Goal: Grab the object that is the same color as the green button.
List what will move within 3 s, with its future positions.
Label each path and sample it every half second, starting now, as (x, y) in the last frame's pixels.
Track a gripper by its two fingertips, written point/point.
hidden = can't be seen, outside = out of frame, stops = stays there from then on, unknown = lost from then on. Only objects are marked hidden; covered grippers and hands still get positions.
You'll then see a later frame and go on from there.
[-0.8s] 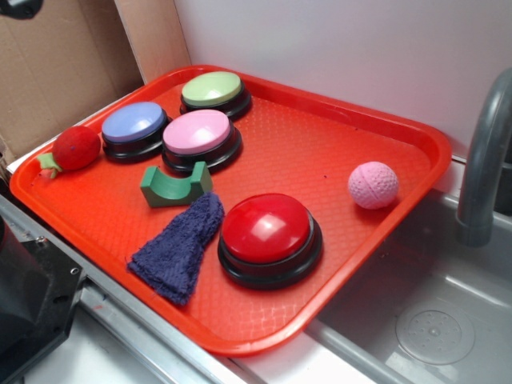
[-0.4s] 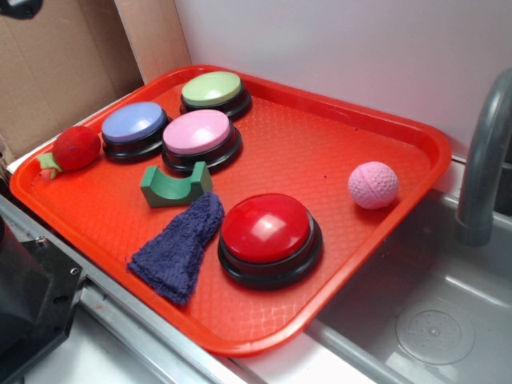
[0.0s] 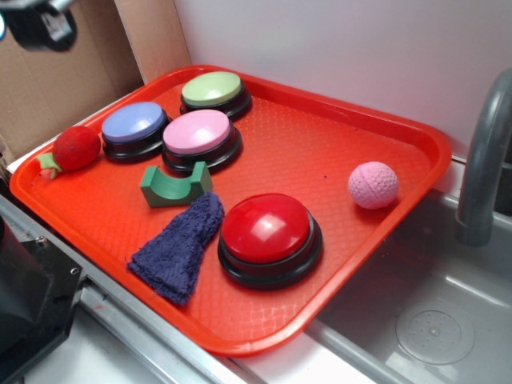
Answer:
green arch block: (176, 186) (176, 186) (176, 186) (168, 186) (160, 186) (152, 186) (128, 131)
robot's right gripper: outside/(57, 51) (53, 121)/(118, 115) (100, 165)/(162, 156) (131, 182)/(184, 172) (142, 193)/(174, 185) (131, 191)/(158, 185) (113, 124)/(137, 125)

